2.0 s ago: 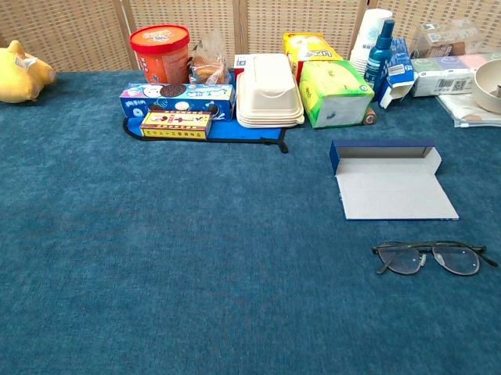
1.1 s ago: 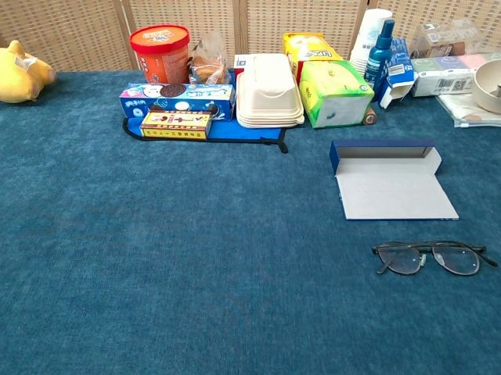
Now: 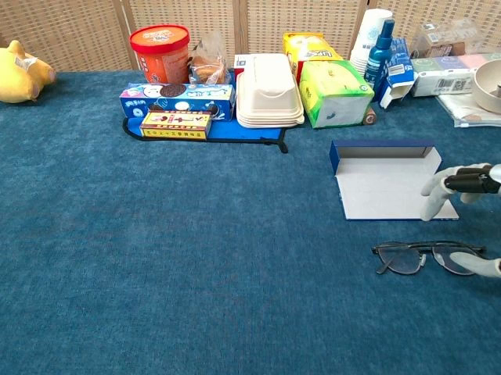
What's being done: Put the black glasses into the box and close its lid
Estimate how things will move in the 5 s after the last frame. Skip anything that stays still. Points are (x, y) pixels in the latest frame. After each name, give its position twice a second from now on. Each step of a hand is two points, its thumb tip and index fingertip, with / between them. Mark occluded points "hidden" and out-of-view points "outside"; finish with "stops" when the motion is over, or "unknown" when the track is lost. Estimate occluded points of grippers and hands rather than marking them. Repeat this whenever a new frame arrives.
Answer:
black glasses: (432, 257) (432, 257) (432, 256) (432, 254) (434, 250) (423, 219) (420, 200) (415, 184) (407, 173) (404, 175) (403, 181)
five-fingered robot hand: (452, 256)/(425, 218) (438, 258)/(418, 224) (439, 261)/(423, 233) (435, 260)/(432, 241) (428, 255)/(441, 247) (414, 214)/(429, 204) (412, 193)/(426, 181) (409, 179)/(420, 165) (406, 167)/(411, 157) (405, 169)/(394, 152) (406, 166)/(381, 126)

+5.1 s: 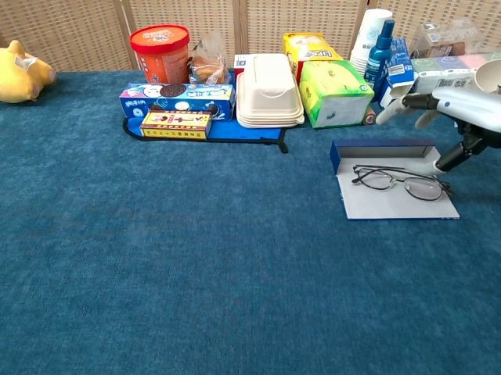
black glasses: (402, 182) (402, 182) (402, 182) (398, 181) (398, 182) (398, 182) (398, 182) (395, 176) (393, 167) (397, 162) (403, 165)
five-fingered robot hand: (406, 166)/(378, 121) (408, 155)/(385, 86) (409, 160)/(389, 94) (405, 165)/(382, 100) (395, 162)/(372, 95) (390, 173)/(365, 104) (395, 179)/(370, 115) (395, 172)/(373, 112) (393, 163)/(373, 103) (399, 158)/(377, 100) (407, 159)/(382, 100)

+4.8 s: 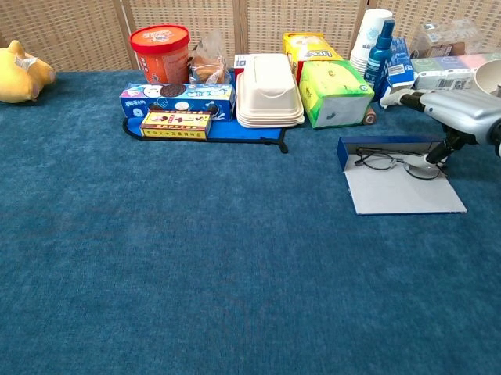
five-fingered robot hand: (405, 159)/(381, 102) (409, 159)/(382, 96) (413, 160)/(387, 101) (408, 157)/(381, 99) (400, 154)/(373, 96) (403, 149)/(376, 92) (404, 148)/(378, 91) (388, 136)/(369, 96) (380, 140)/(362, 109) (378, 152)/(359, 123) (379, 155)/(359, 128)

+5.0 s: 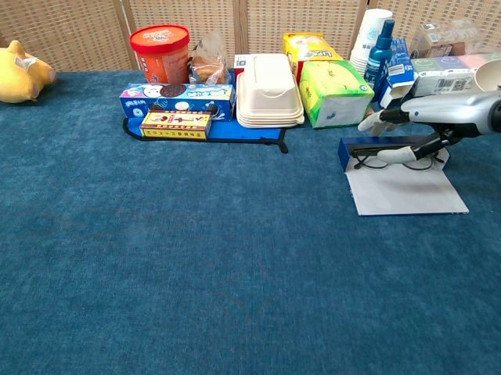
black glasses: (397, 159) (410, 170) (423, 187) (432, 194) (432, 194) (443, 205) (453, 226) (459, 245) (461, 250) (461, 251) (481, 266)
blue glasses box with grey lining: (400, 176) (415, 190) (431, 210) (440, 218) (440, 218) (449, 230) (463, 254) (472, 278) (475, 284) (476, 284) (493, 302)
five-fingered robot hand: (379, 155)/(359, 128) (389, 159)/(369, 135) (404, 172)/(380, 148) (418, 178)/(392, 153) (413, 179)/(390, 156) (427, 188)/(402, 165) (440, 207)/(409, 180) (447, 226)/(409, 195) (454, 232)/(411, 196) (430, 245)/(388, 207) (435, 258)/(392, 220)

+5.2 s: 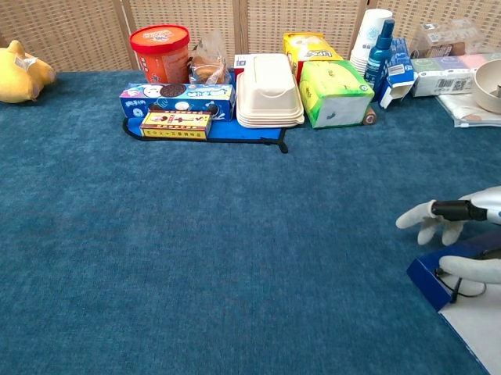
black glasses: (491, 274) (499, 281) (499, 291) (499, 302) (499, 308) stops
blue glasses box with grey lining: (499, 311) (499, 320) (499, 330) (499, 341) (499, 348) stops
five-fingered robot hand: (441, 262)/(398, 224) (467, 259)/(423, 223) (481, 267)/(433, 228) (497, 275)/(448, 234) (499, 278)/(458, 235) (499, 277)/(468, 233) (499, 278)/(486, 233) (499, 275)/(498, 231) (499, 256)/(489, 212) outside outside

